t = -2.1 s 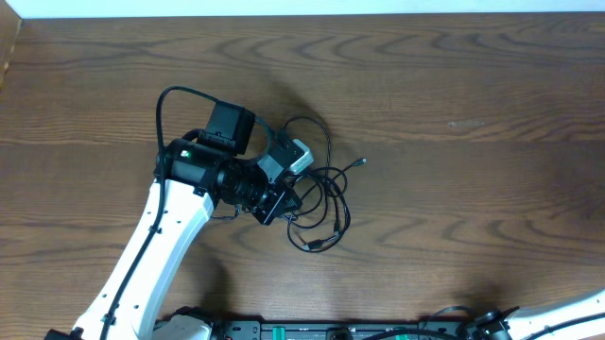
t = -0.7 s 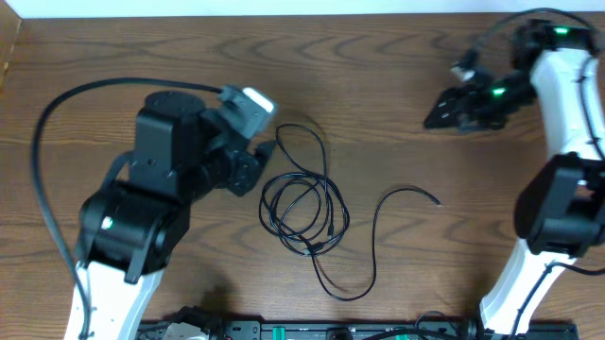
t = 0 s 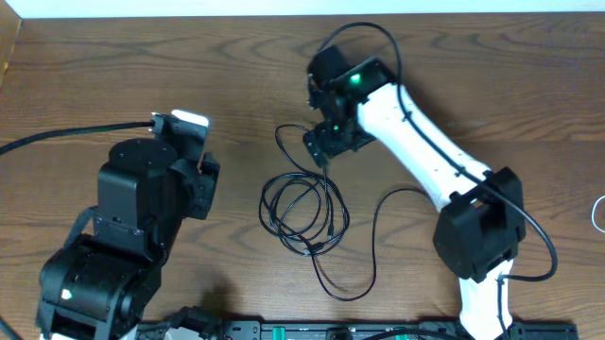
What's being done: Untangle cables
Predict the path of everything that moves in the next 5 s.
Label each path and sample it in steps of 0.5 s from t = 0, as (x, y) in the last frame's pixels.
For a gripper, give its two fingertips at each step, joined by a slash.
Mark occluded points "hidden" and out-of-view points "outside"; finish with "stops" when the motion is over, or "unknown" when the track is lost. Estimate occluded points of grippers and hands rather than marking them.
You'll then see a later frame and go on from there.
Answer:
black cable with silver USB plug: (304, 199) (304, 199) (304, 199) (304, 199) (290, 194) stops
robot's left gripper: (166, 144)/(205, 155) (145, 151)/(188, 158) stops
robot's right gripper: (316, 159)/(357, 140) (303, 203)/(329, 165) (313, 237)/(320, 194) (293, 219)/(301, 178) (267, 199)/(300, 175) (272, 192)/(287, 188) (252, 206)/(284, 201) (237, 209)/(271, 205) (245, 194)/(277, 190) (253, 173)/(280, 171) (262, 184)/(287, 181)

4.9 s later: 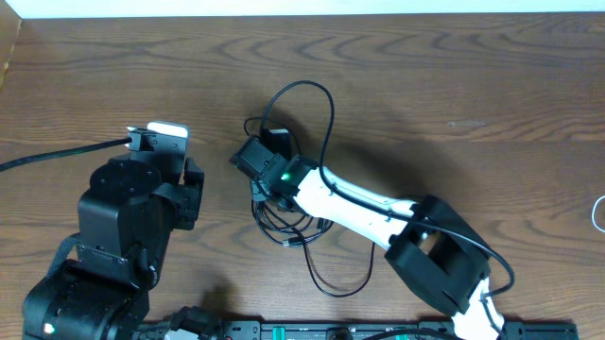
black cable with silver USB plug: (287, 194) (287, 193) (288, 175) (410, 144) (440, 146) (371, 106) (316, 158) (317, 185) stops
black cable with small plugs: (323, 225) (326, 222) (326, 203) (424, 173) (446, 178) (367, 132) (334, 147) (340, 175) (342, 179) stops
robot's left gripper: (145, 152)/(188, 160) (149, 153)/(193, 162) (152, 153)/(195, 162) (187, 150)/(228, 166) (282, 159)/(302, 181) (290, 173)/(307, 197) (289, 175)/(306, 199) (289, 171)/(306, 197) (273, 167)/(293, 197) (254, 171)/(277, 202) (252, 175)/(275, 206)
robot's right gripper: (260, 181)/(285, 178) (274, 185)/(274, 185) (285, 145)/(285, 145) (479, 70)/(479, 70) (449, 81)/(449, 81) outside (365, 78)/(366, 77) (393, 122)/(452, 105) (358, 157)/(405, 138) (350, 191)/(386, 168) (348, 187)/(355, 180)

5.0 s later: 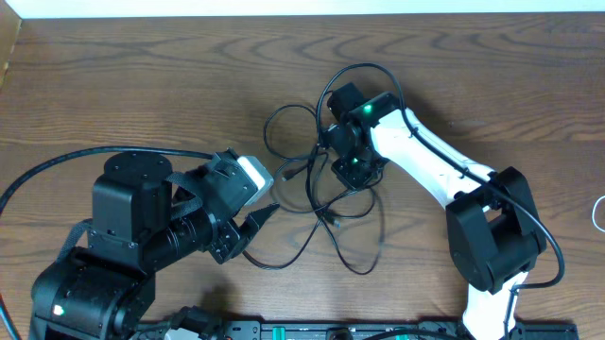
black cable with silver USB plug: (316, 187) (309, 178) (309, 171) (332, 179) (350, 185) (350, 186) (350, 187) (350, 188) (350, 188) (350, 188) (310, 181)
black cable with small plugs: (337, 179) (321, 161) (314, 148) (351, 156) (381, 165) (386, 174) (386, 177) (388, 181) (388, 184) (388, 186) (383, 177)
robot's left gripper: (252, 175)/(275, 206) (251, 177)/(275, 207) (251, 181)/(275, 211) (273, 193)/(290, 227) (295, 175)/(309, 204) (311, 163)/(325, 186) (329, 144)/(343, 171) (335, 139)/(351, 164) (319, 124)/(343, 146) (319, 143)/(341, 160) (286, 143)/(288, 144)
robot's right gripper: (348, 187)/(355, 180) (344, 180)/(344, 180) (369, 77)/(369, 77) (448, 79)/(448, 79) (449, 81)/(449, 81) (463, 111)/(463, 111) (461, 118)/(461, 118) (460, 127)/(460, 127) (460, 132)/(460, 132) (458, 139)/(458, 139) (488, 136)/(488, 136)

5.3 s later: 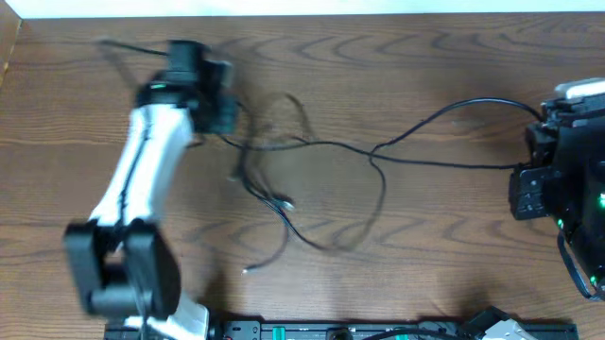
black cable with silver USB plug: (274, 175) (303, 183) (332, 190) (344, 194) (344, 194) (344, 194) (344, 194) (344, 194) (344, 194) (342, 203) (363, 143)
black cable with small plugs: (378, 168) (388, 191) (398, 213) (403, 222) (405, 222) (405, 222) (405, 222) (405, 222) (405, 222) (405, 220) (424, 177)
robot's left gripper: (212, 112)/(214, 113) (104, 82)/(108, 81) (202, 68)/(208, 72) (226, 96)/(231, 99) (233, 100)/(251, 111) (231, 145)/(251, 157) (231, 163)/(255, 176) (232, 174)/(256, 187) stops
robot's right gripper: (535, 131)/(535, 131) (556, 132)/(556, 132) (544, 135)/(575, 135) (483, 133)/(529, 128) (381, 177)/(422, 136) (365, 172)/(387, 133) (351, 160)/(371, 129) (339, 144)/(357, 115) (348, 130)/(351, 125) (361, 138)/(361, 138) (384, 34)/(384, 34)

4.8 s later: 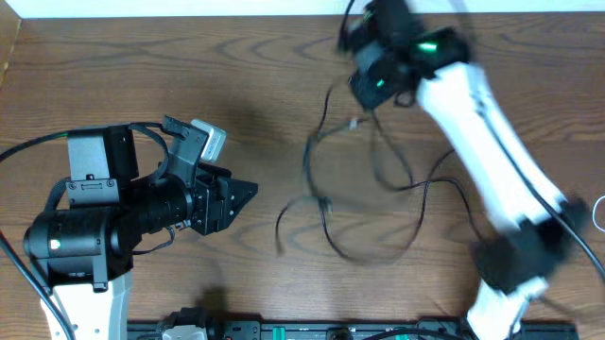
black cable with silver USB plug: (345, 175) (389, 94) (402, 127) (416, 141) (431, 155) (438, 161) stops
black cable with small plugs: (411, 194) (444, 151) (444, 179) (474, 179) (503, 179) (519, 189) (527, 206) (506, 227) stops
robot's right gripper: (361, 84)/(361, 84) (432, 28)/(432, 28) (439, 36)/(439, 36) outside outside outside outside outside outside (575, 129)/(592, 174) (524, 128)/(542, 169)

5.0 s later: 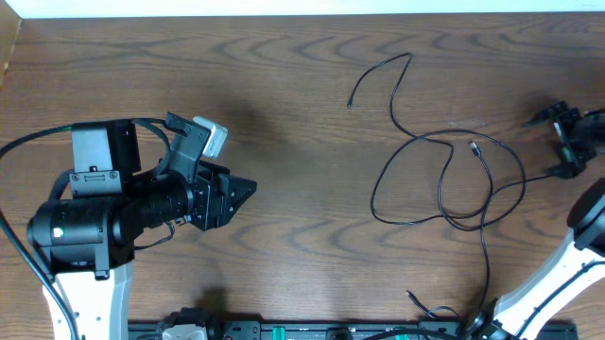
black cable with small plugs: (506, 222) (506, 222) (506, 222) (506, 222) (506, 222) (502, 230) (535, 228) (578, 224) (587, 236) (573, 259) (565, 272)
white cable: hidden hidden hidden (600, 212) hidden hidden hidden (587, 144) (587, 148) (586, 153) (585, 157)
robot's right gripper: (524, 128)/(542, 169) (517, 161)/(517, 161) (512, 138)/(516, 148) (557, 145)/(565, 159) (541, 164)/(554, 187) (534, 185)/(534, 185) (571, 122)/(571, 122) outside outside outside outside

